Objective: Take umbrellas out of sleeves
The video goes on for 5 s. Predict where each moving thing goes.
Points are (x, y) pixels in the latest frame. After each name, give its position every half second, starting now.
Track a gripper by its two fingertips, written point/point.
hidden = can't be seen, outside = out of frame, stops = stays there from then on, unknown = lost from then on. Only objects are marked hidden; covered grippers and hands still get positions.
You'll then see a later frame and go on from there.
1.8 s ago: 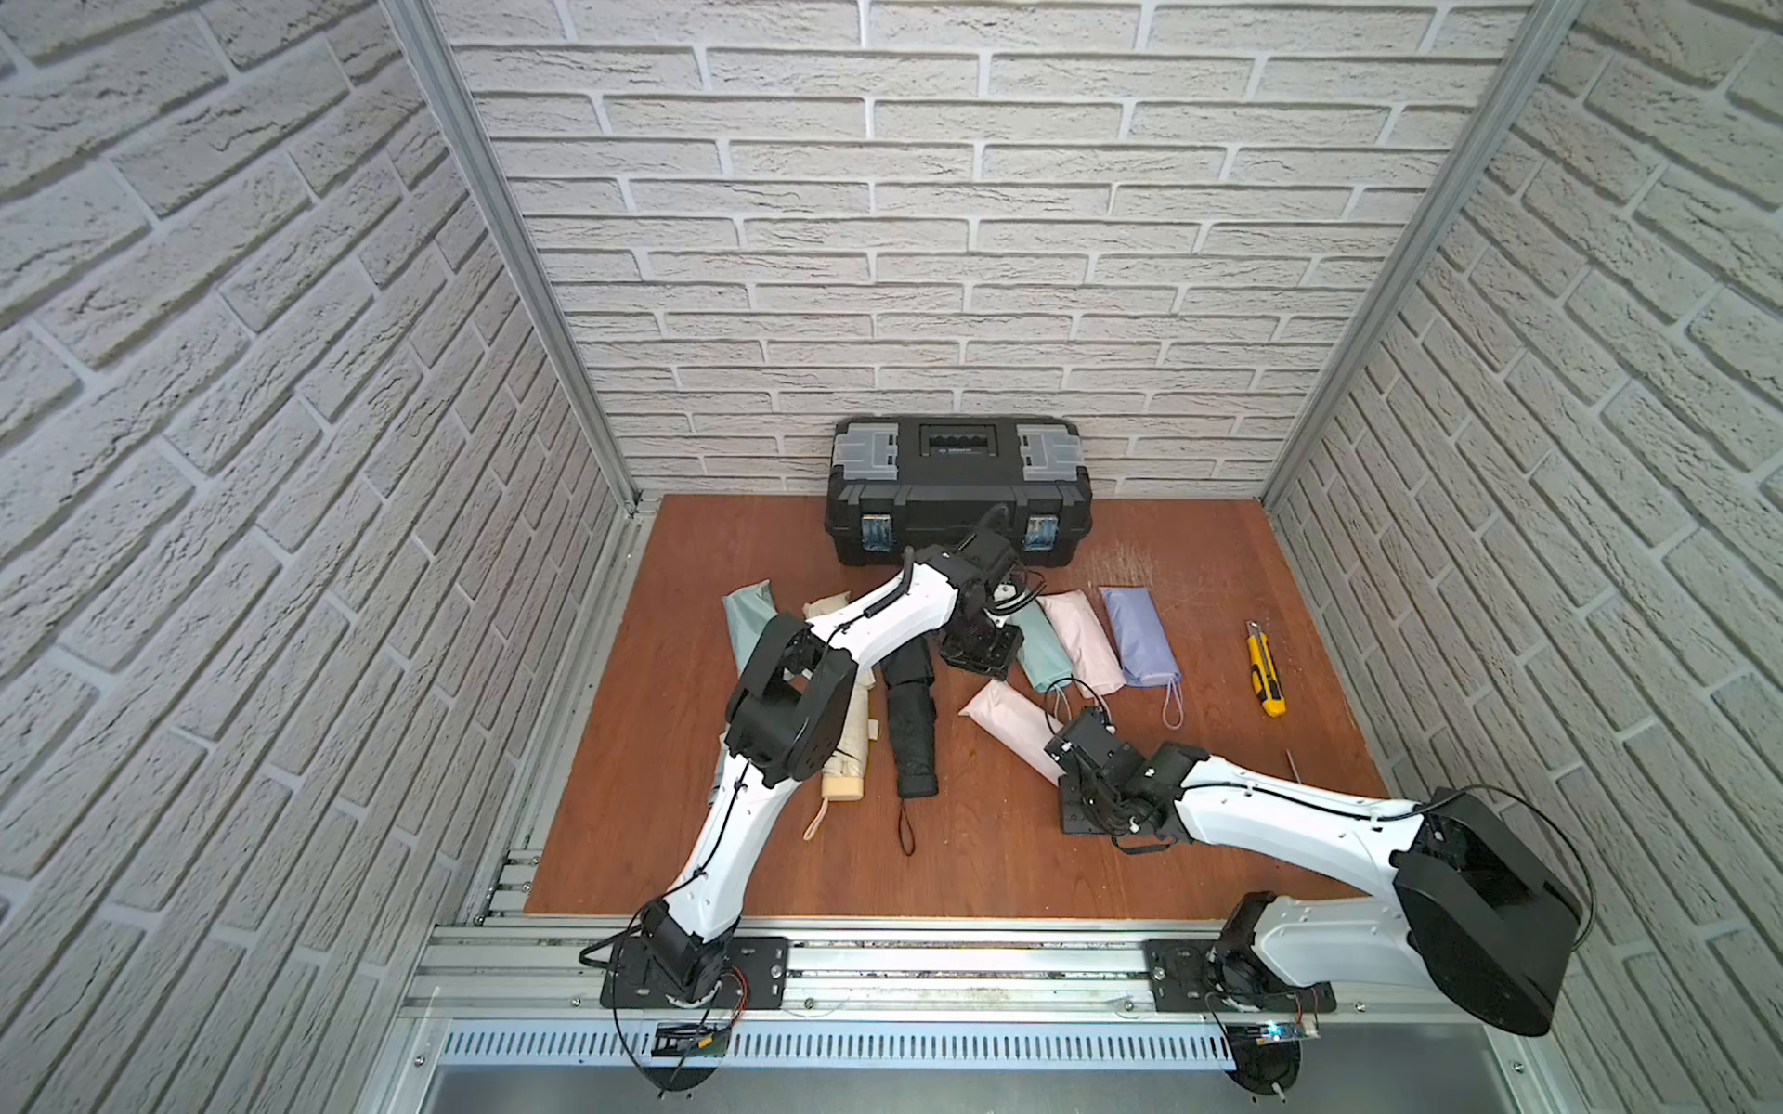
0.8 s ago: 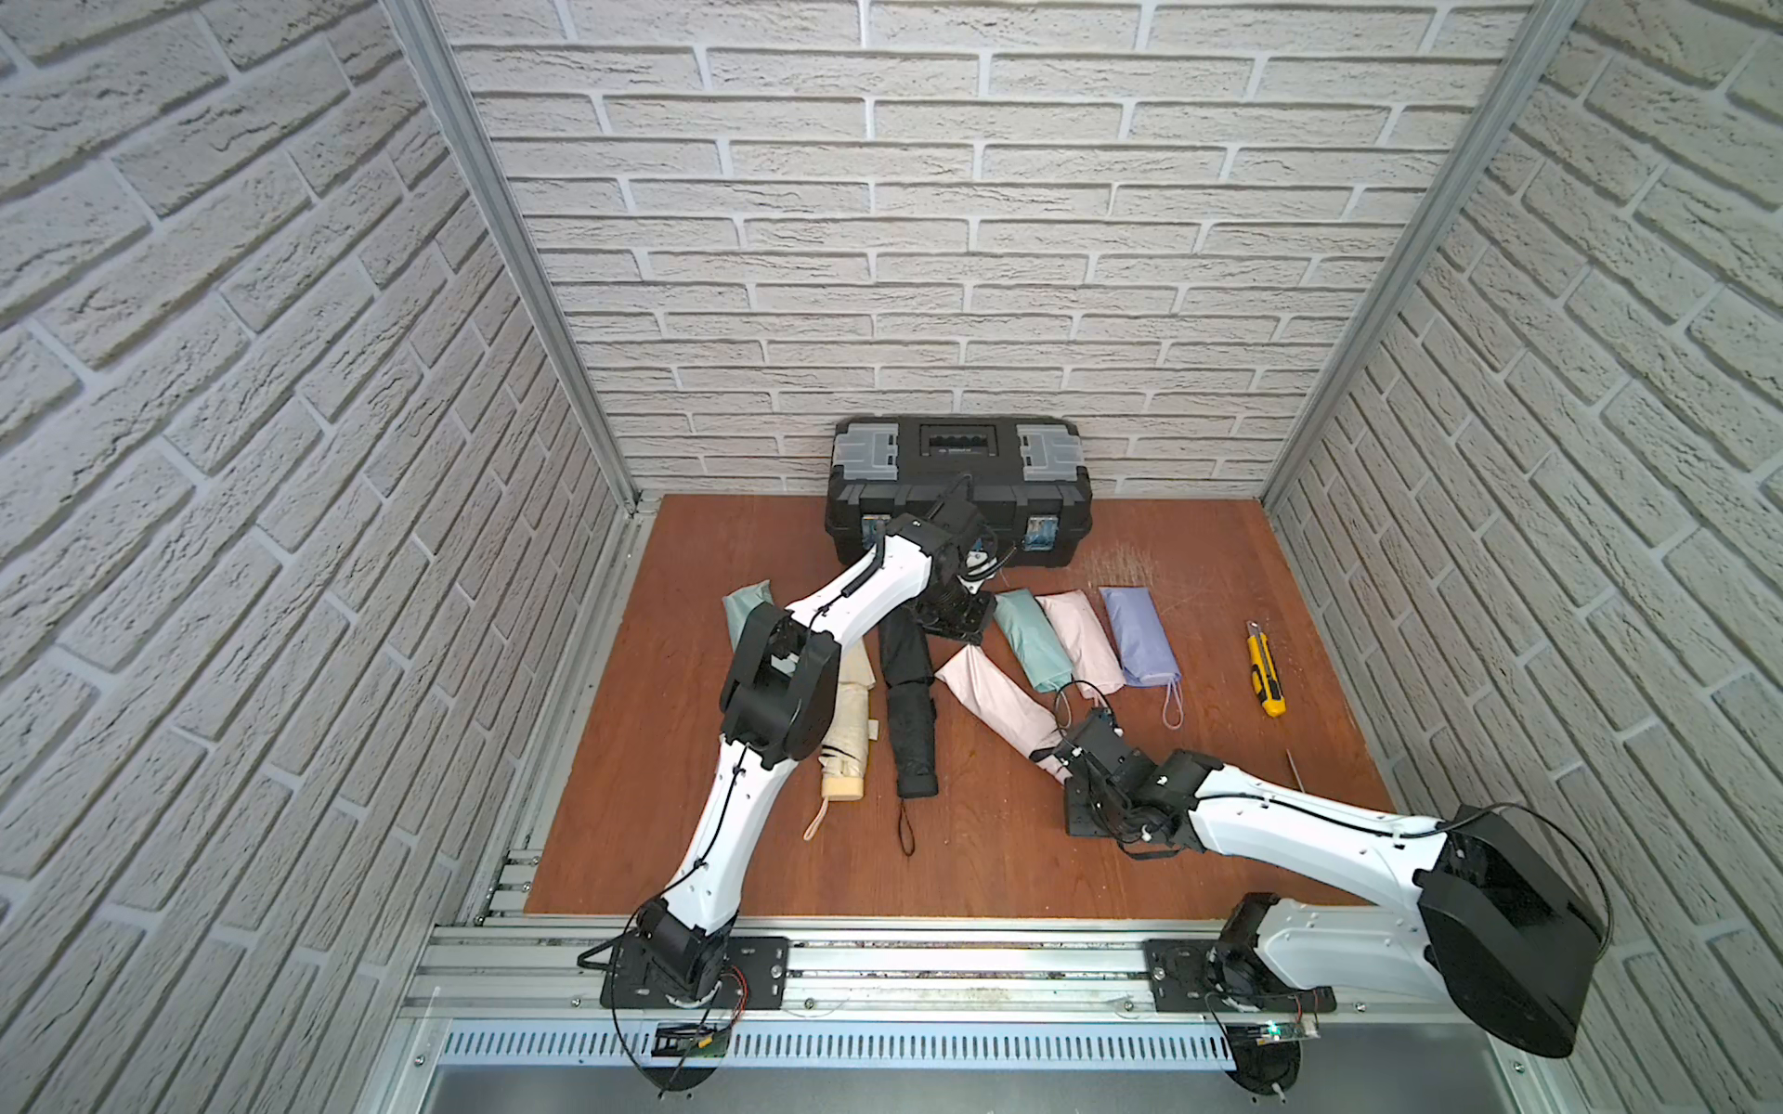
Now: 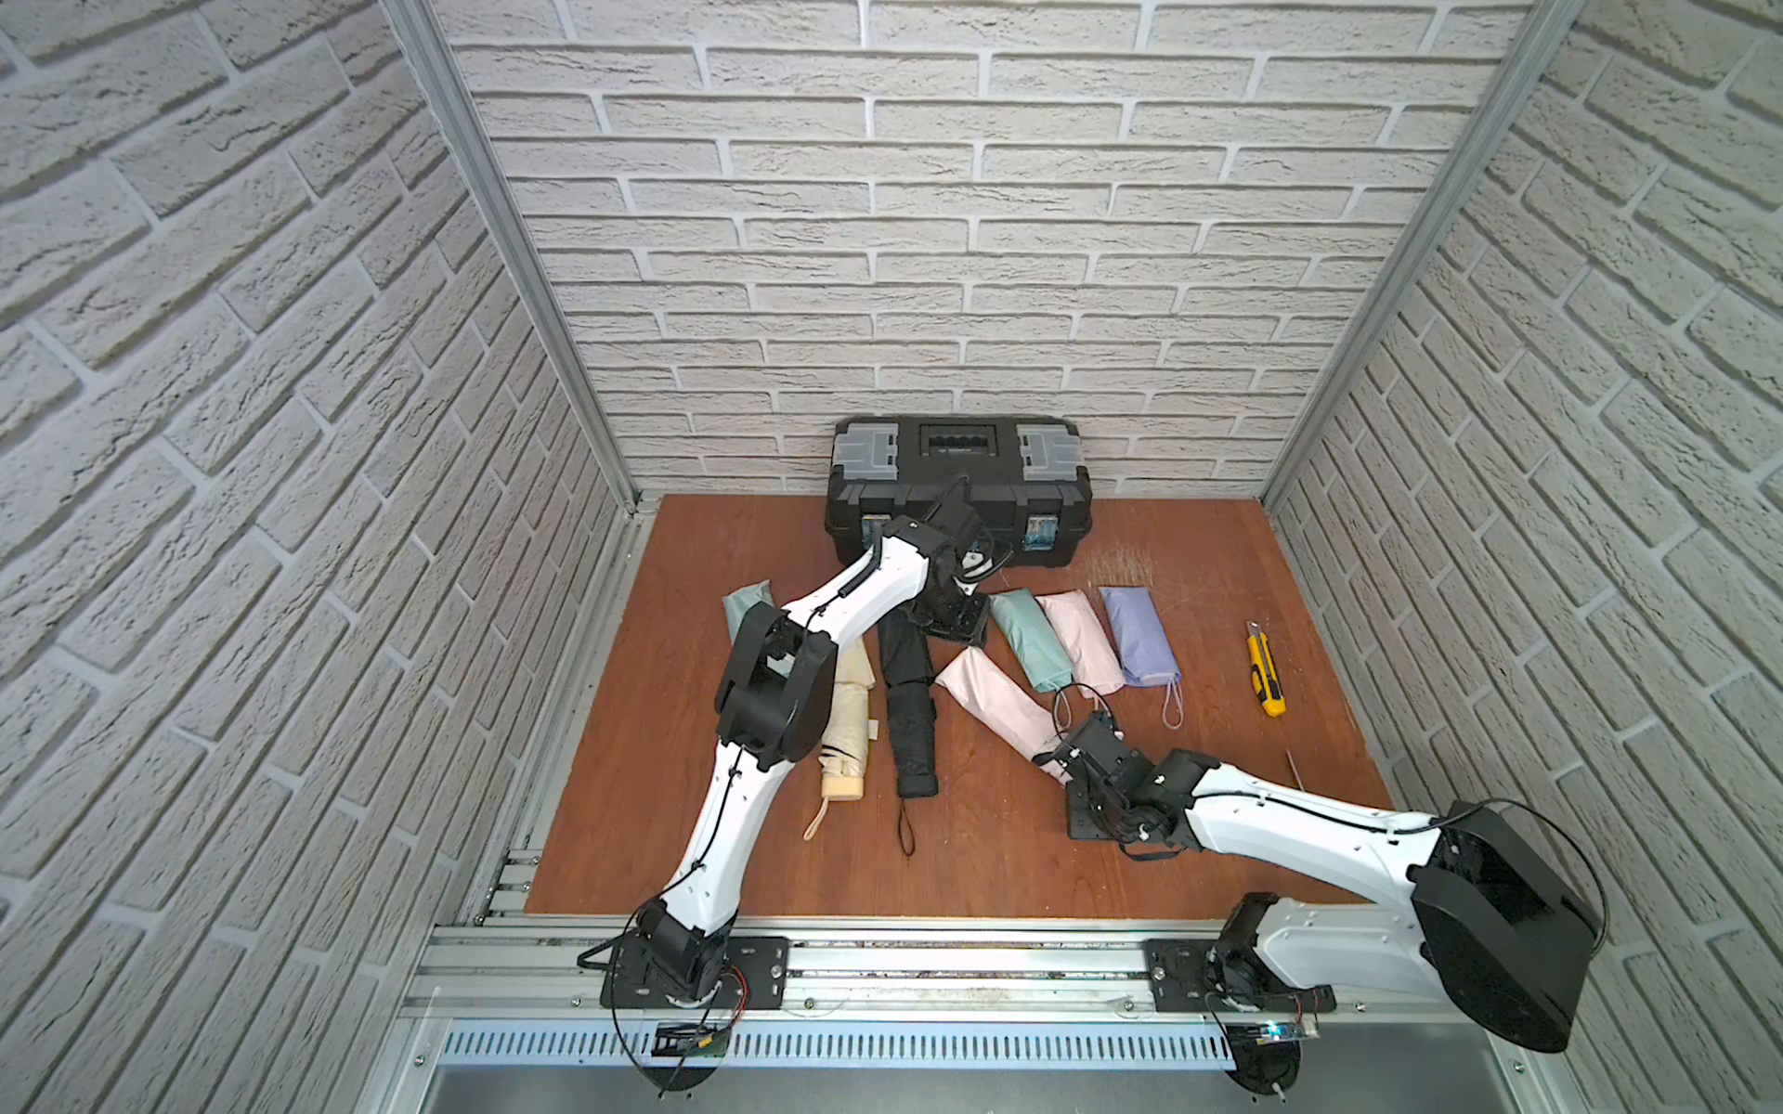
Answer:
robot's left gripper: (960, 640)/(984, 645) (967, 656)/(990, 659) (964, 663)/(984, 669) (969, 677)/(971, 677) (977, 647)/(977, 647) stops
robot's right gripper: (1085, 813)/(1086, 813) (1085, 813)/(1086, 813) (1086, 813)/(1086, 813) (1086, 814)/(1086, 814) (1079, 807)/(1096, 806) (1047, 752)/(1099, 741) (1023, 749)/(1069, 734) (1013, 760)/(1057, 747) (1010, 749)/(1056, 739) (1004, 756)/(1047, 744) (1002, 751)/(1036, 741)

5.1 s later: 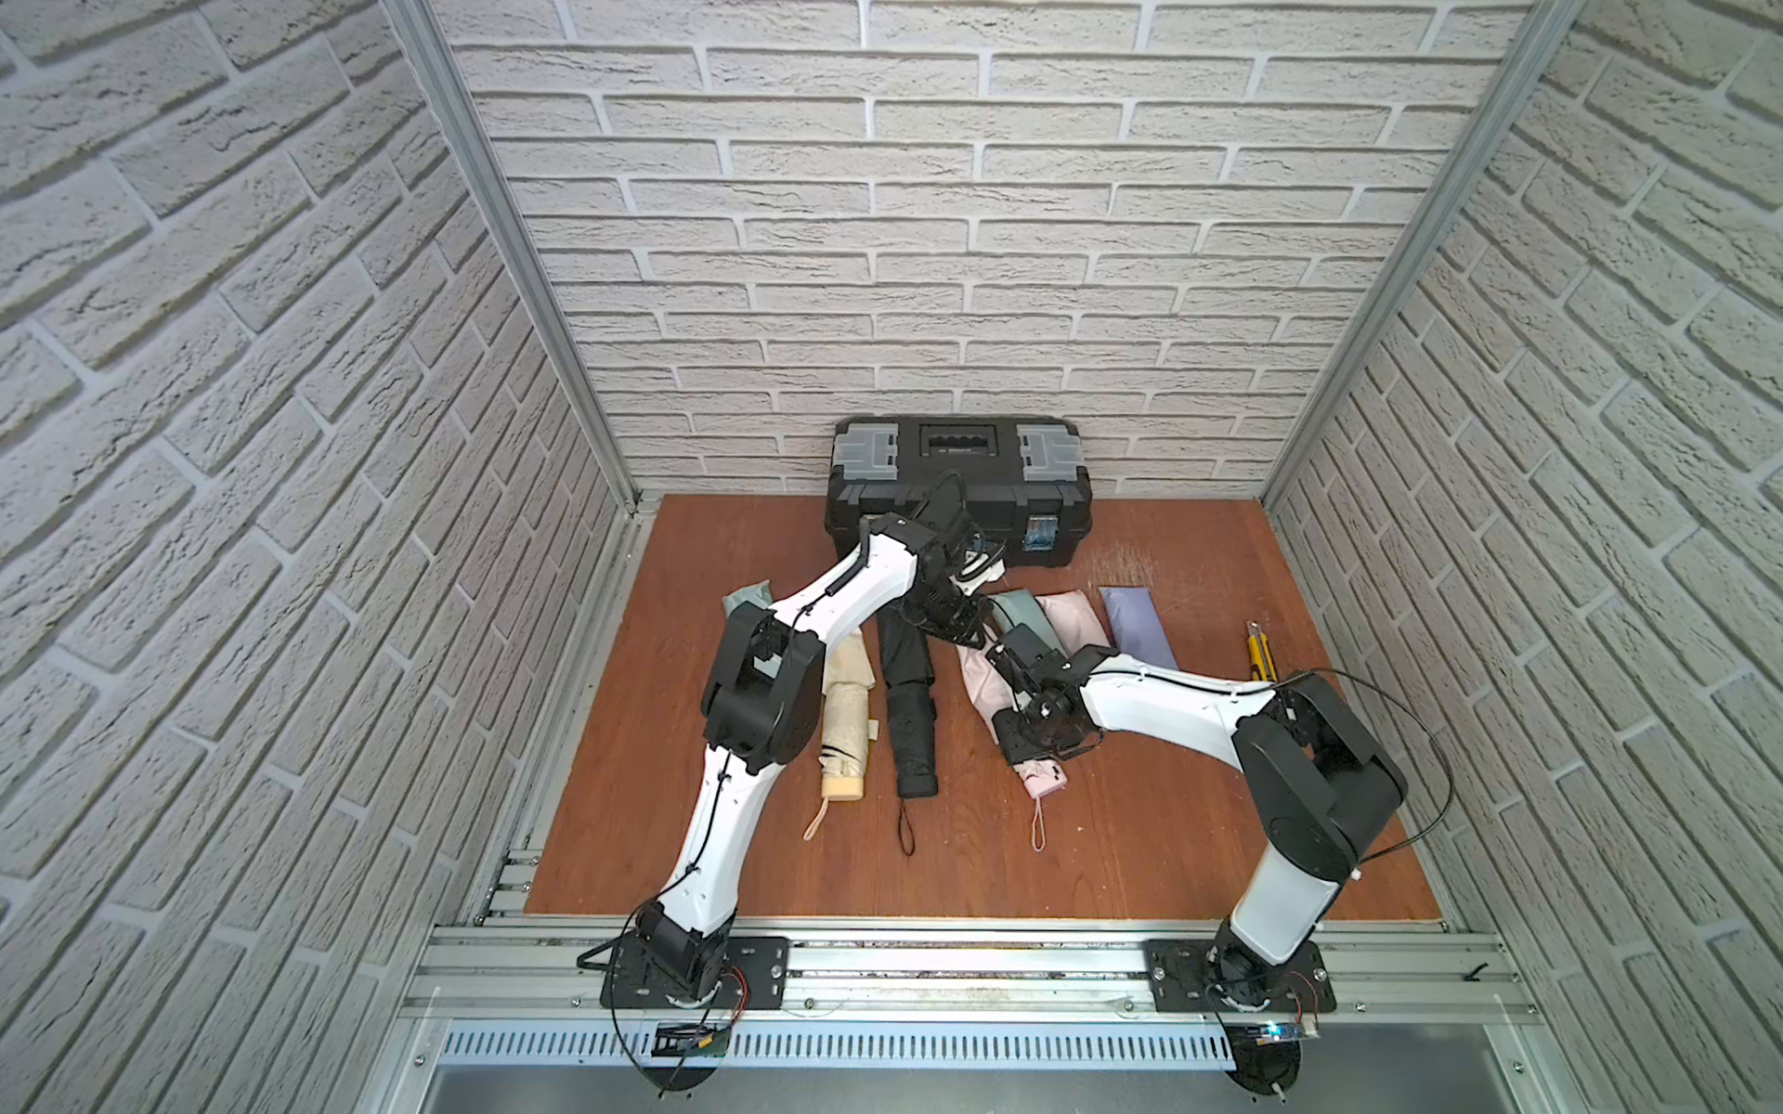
pink umbrella sleeve: (989, 688) (986, 680) (984, 675) (979, 659) (966, 650) (966, 646) (965, 640) stops
pink folded umbrella: (1020, 738) (1025, 754) (1028, 767) (1033, 776) (1034, 777) (1034, 777) (1024, 769) (1001, 751) (981, 744) stops
robot's left gripper: (983, 646)/(983, 646) (978, 638)/(978, 638) (978, 630)/(978, 630) (973, 615)/(973, 615) (954, 606)/(954, 606) (947, 585)/(959, 592) (940, 580)/(961, 590) (924, 609)/(947, 617) (914, 609)/(937, 615) (910, 599)/(933, 606) (908, 597)/(931, 602)
robot's right gripper: (1003, 751)/(1036, 741) (1007, 769)/(1039, 759) (1010, 781)/(1043, 771) (1013, 787)/(1048, 777) (1015, 787)/(1050, 778) (1015, 786)/(1050, 778) (1010, 782)/(1045, 774) (984, 757)/(1020, 752) (956, 739)/(994, 746) (955, 740)/(999, 750) (1001, 701)/(1044, 708)

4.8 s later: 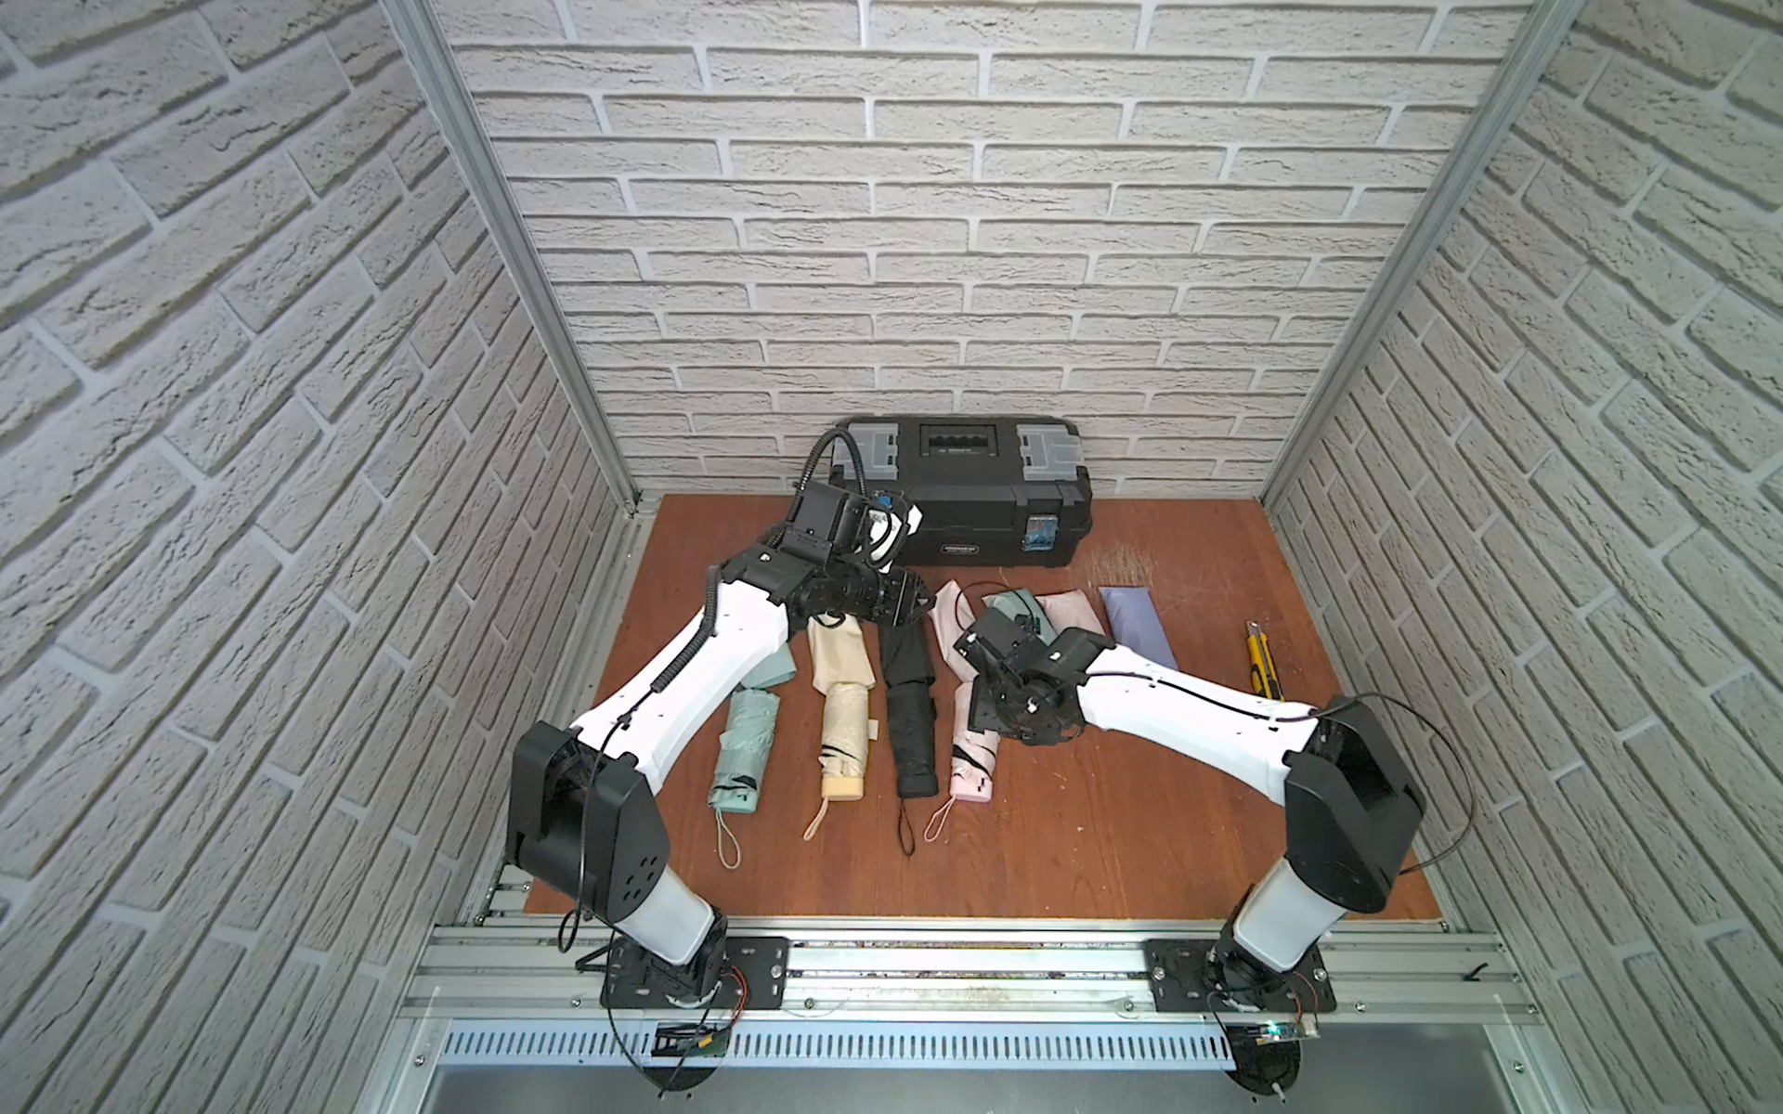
mint green sleeved umbrella: (1034, 641) (1034, 641) (1034, 641) (1034, 641) (1033, 641) (1028, 641) (1028, 641) (1029, 644) (1032, 660) (1037, 681) (1048, 700)
robot's right gripper: (981, 714)/(1024, 722) (1007, 694)/(1049, 694) (1028, 694)/(1068, 693) (1042, 700)/(1066, 700) (1050, 706)/(1051, 706) (1050, 707)/(1050, 707) (1047, 707)/(1047, 707) (1040, 714)/(1041, 714) (1034, 738)/(1034, 738) (1066, 757)/(1067, 757) (1071, 788)/(1072, 789)

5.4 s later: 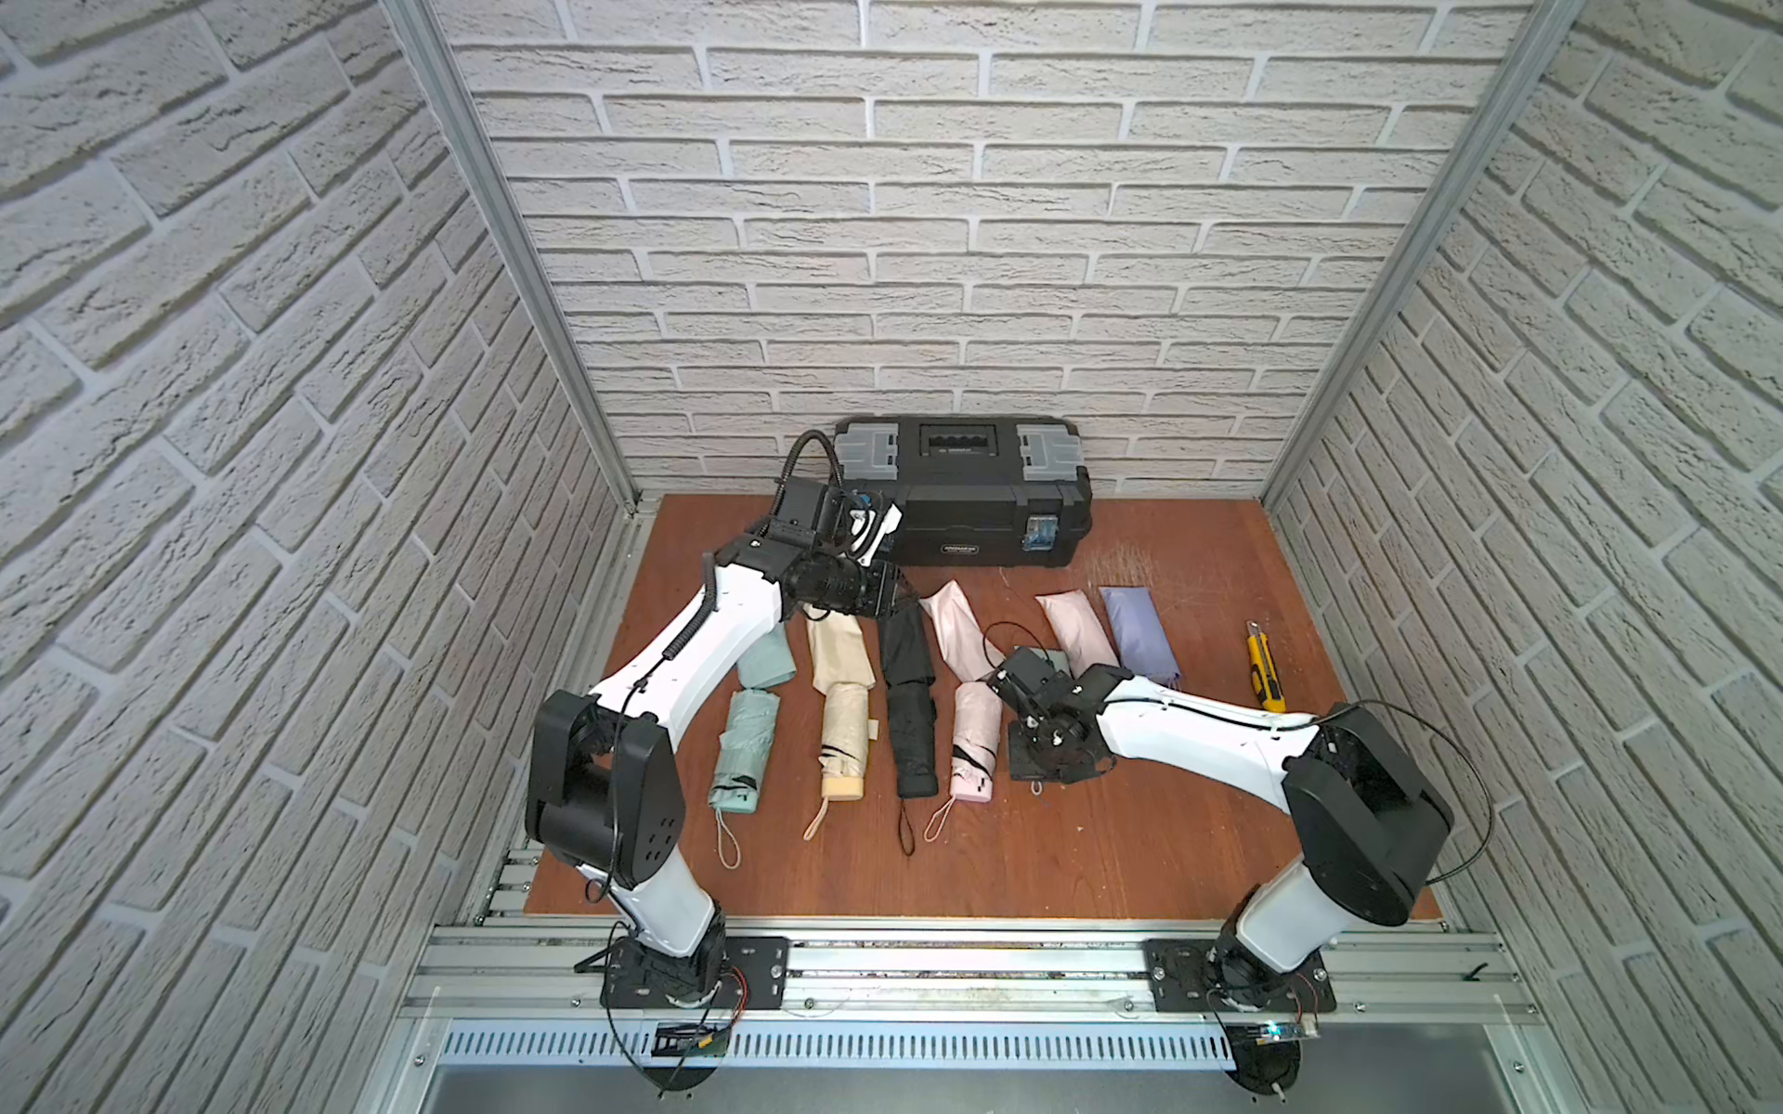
robot's right gripper: (1031, 767)/(1032, 767) (1037, 778)/(1038, 778) (1063, 801)/(1079, 800) (1031, 668)/(1044, 668) (1013, 645)/(1013, 645) (1006, 661)/(1007, 660) (989, 664)/(991, 664) (1032, 653)/(1034, 653) (1102, 752)/(1107, 752) (1077, 791)/(1098, 792) (1061, 809)/(1089, 809)

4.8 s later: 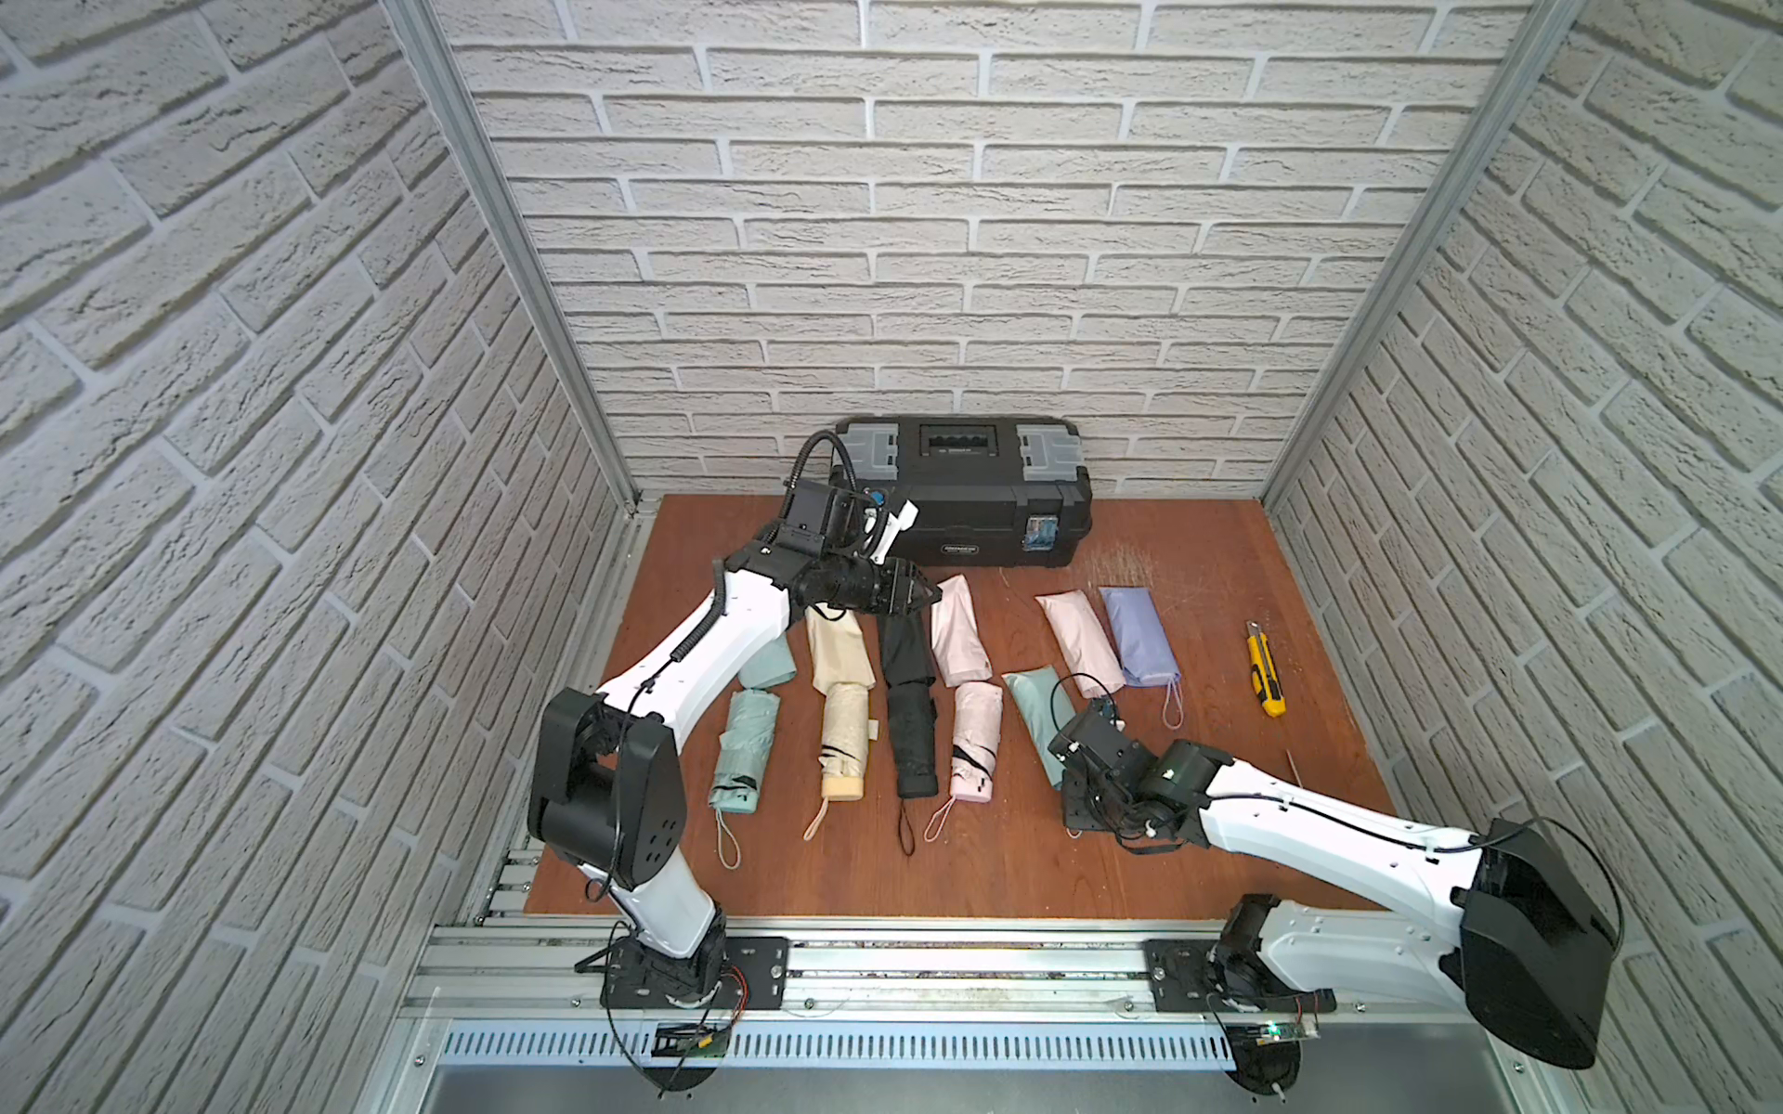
robot's left gripper: (925, 596)/(941, 598) (937, 611)/(953, 614) (936, 613)/(953, 616) (937, 621)/(954, 625) (943, 624)/(960, 629) (946, 634)/(964, 642) (1008, 622)/(1025, 638) (1014, 686)/(1026, 704) (1034, 687)/(1045, 705) (1015, 676)/(1025, 696) (1017, 668)/(1020, 690)
robot's right gripper: (1067, 801)/(1091, 803) (1057, 815)/(1098, 815) (1047, 818)/(1096, 816) (1050, 817)/(1083, 816) (1066, 817)/(1073, 817) (1102, 816)/(1103, 816) (1089, 811)/(1089, 811) stops

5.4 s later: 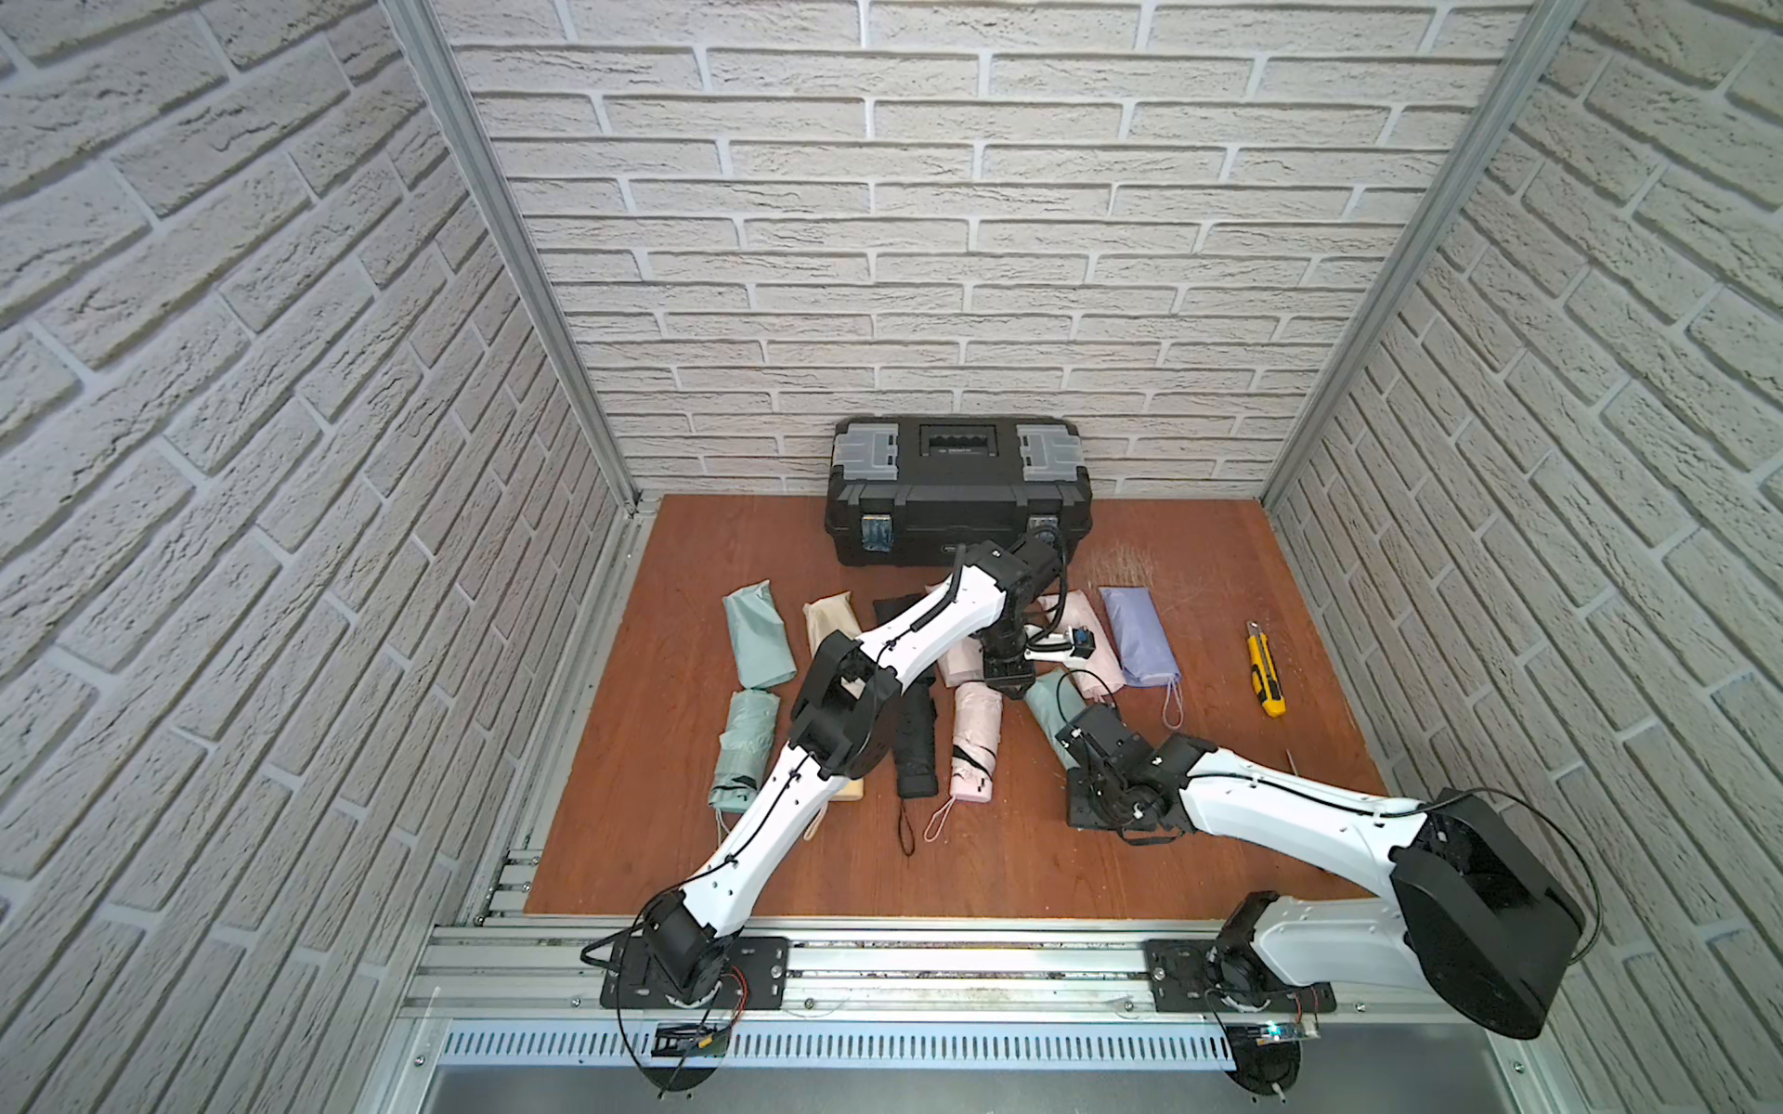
robot's left gripper: (1019, 678)/(1021, 699) (1022, 688)/(1023, 700) (1022, 693)/(1022, 693) (1017, 684)/(1017, 684) (1011, 675)/(1011, 675) (1009, 667)/(1009, 667) (1007, 661)/(1007, 661) (1001, 649)/(1001, 649) (991, 640)/(991, 640) stops
robot's right gripper: (1085, 806)/(1086, 806) (1085, 806)/(1086, 806) (1085, 806)/(1086, 806) (1086, 807)/(1087, 807) (1088, 808)/(1089, 808) (1092, 810)/(1092, 810) (1090, 808)/(1091, 808) (1093, 798)/(1094, 798) (1113, 801)/(1113, 801) stops

